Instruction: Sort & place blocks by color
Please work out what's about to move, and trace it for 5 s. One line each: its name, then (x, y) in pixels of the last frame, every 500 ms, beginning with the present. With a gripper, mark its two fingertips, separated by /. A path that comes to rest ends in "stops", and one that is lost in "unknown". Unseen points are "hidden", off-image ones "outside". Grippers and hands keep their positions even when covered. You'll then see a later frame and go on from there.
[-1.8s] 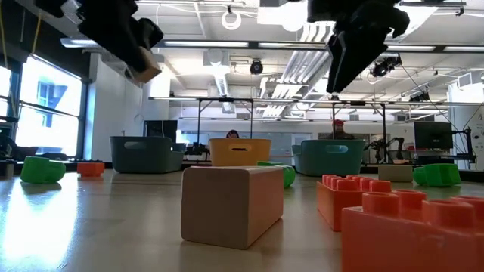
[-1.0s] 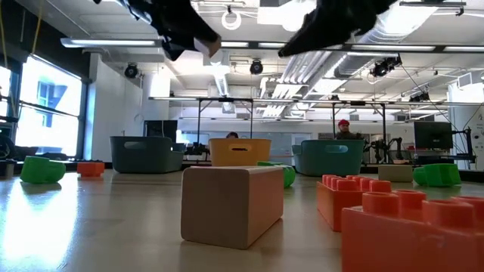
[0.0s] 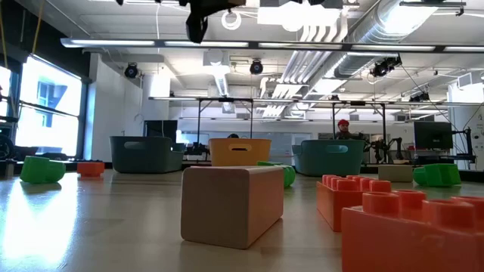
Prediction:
tan wooden block: hidden hidden hidden hidden hidden (272, 20) (282, 40) (298, 72) (314, 105) (330, 126) hidden
robot's left gripper: outside outside (264, 1)/outside outside (263, 7)/outside (256, 39)/(259, 21) (244, 66)/(249, 54) (221, 96)/(227, 92) (211, 106)/(217, 102) stops
robot's right gripper: outside outside outside outside (253, 4)/(255, 3) (260, 22)/(263, 19) (277, 55)/(282, 52) (293, 91)/(299, 90) (315, 117)/(321, 117) (325, 128)/(332, 129) (323, 139)/(331, 139)

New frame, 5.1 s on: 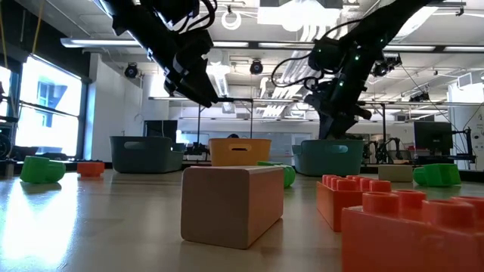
robot's left gripper: (211, 105)/(217, 102) (211, 106)/(217, 102) (211, 106)/(217, 102) (209, 108)/(214, 105) (205, 110)/(210, 106) (205, 107)/(209, 102) (200, 102)/(202, 93) (179, 97)/(180, 82) (153, 85)/(152, 61) (139, 79)/(136, 50) (140, 78)/(138, 50)
robot's right gripper: (321, 142)/(328, 142) (318, 154)/(325, 154) (318, 154)/(327, 153) (307, 136)/(317, 136) (306, 125)/(315, 127) (307, 115)/(313, 120) (323, 104)/(321, 113) (316, 67)/(302, 83) (323, 15)/(288, 32) outside/(272, 11) (329, 23)/(280, 38)

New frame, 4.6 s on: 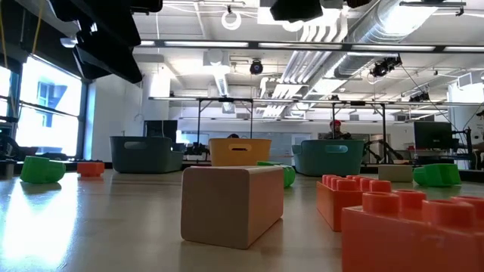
orange toy brick: (352, 202) (352, 202) (352, 202) (344, 193) (322, 170) (300, 148) (263, 94) (253, 73) (252, 73) (247, 80) (245, 95)
robot's left gripper: (139, 79)/(136, 50) (142, 78)/(140, 49) (143, 77)/(142, 49) (144, 77)/(143, 48) (144, 77)/(143, 48) (161, 83)/(167, 59) (201, 82)/(211, 59) (220, 76)/(231, 55) (225, 74)/(236, 55) (222, 75)/(231, 69) (210, 81)/(219, 79)
robot's right gripper: outside/(274, 18) (338, 43)/(283, 55) (378, 143)/(303, 133) (385, 211)/(308, 189) (371, 221)/(330, 212) (326, 176)/(306, 169) (273, 106)/(267, 100) (260, 85)/(257, 77) (258, 82)/(257, 74) (252, 88)/(254, 82) (245, 93)/(249, 91)

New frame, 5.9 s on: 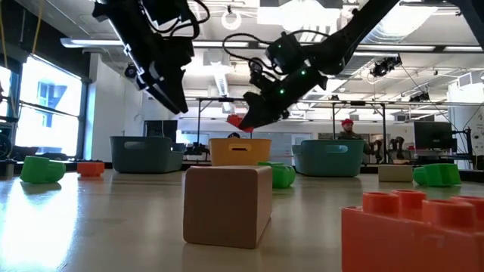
green toy block: (42, 171) (42, 171) (42, 171) (42, 171) (42, 171) (42, 171) (39, 171) (36, 171) (44, 171) (107, 143) (170, 116)
robot's left gripper: (179, 113)/(185, 112) (157, 124)/(159, 122) (132, 127)/(128, 123) (98, 127)/(77, 124) (74, 127)/(41, 123) (66, 145)/(33, 145) (55, 167)/(20, 169) (49, 175)/(26, 177) (58, 175)/(37, 177) (127, 155)/(114, 156) (187, 116)/(182, 117)
robot's right gripper: (241, 128)/(245, 128) (242, 140)/(247, 140) (241, 141)/(250, 142) (238, 113)/(245, 116) (230, 100)/(237, 104) (224, 95)/(232, 99) (223, 93)/(230, 97) (222, 93)/(230, 97) (241, 75)/(248, 80) (260, 77)/(265, 80) (263, 80)/(268, 83)

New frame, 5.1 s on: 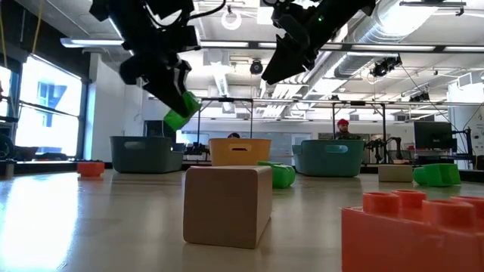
green toy block: (182, 110) (178, 115) (164, 120) (157, 129) (158, 141) hidden hidden hidden hidden hidden hidden
robot's left gripper: (191, 112)/(188, 114) (182, 112)/(183, 116) (163, 118)/(168, 120) (155, 130)/(160, 131) (152, 144)/(158, 146) (151, 144)/(159, 146) (153, 142)/(162, 145) (169, 132)/(176, 131) (176, 129)/(178, 127) (169, 122)/(166, 117) (153, 117)/(147, 107)
robot's right gripper: (263, 79)/(268, 83) (262, 79)/(268, 83) (263, 79)/(268, 83) (262, 76)/(268, 82) (265, 66)/(269, 75) (291, 81)/(296, 89) (305, 87)/(309, 96) (307, 89)/(311, 97) (323, 87)/(327, 98) (422, 100)/(411, 108) outside/(456, 100)

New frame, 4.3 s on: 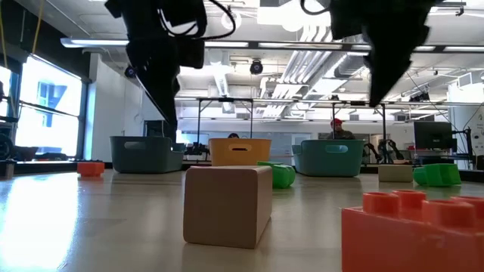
tan wooden block: (396, 173) (396, 173) (396, 173) (396, 173) (396, 173) (396, 173) (396, 173) (396, 173) (391, 173) (386, 173) (381, 173)
robot's left gripper: (174, 125)/(173, 121) (160, 119)/(155, 111) (141, 114)/(135, 102) (130, 111)/(119, 97) (131, 111)/(119, 97) (156, 112)/(147, 106) (176, 115)/(173, 111) stops
robot's right gripper: (373, 99)/(372, 107) (477, 91)/(446, 103) (453, 101)/(431, 103) (419, 123)/(411, 119) (401, 142)/(399, 136) (383, 145)/(385, 140) (391, 159)/(391, 153) (395, 173)/(396, 165) (395, 183)/(396, 174) (406, 178)/(405, 175) (397, 176)/(397, 174)

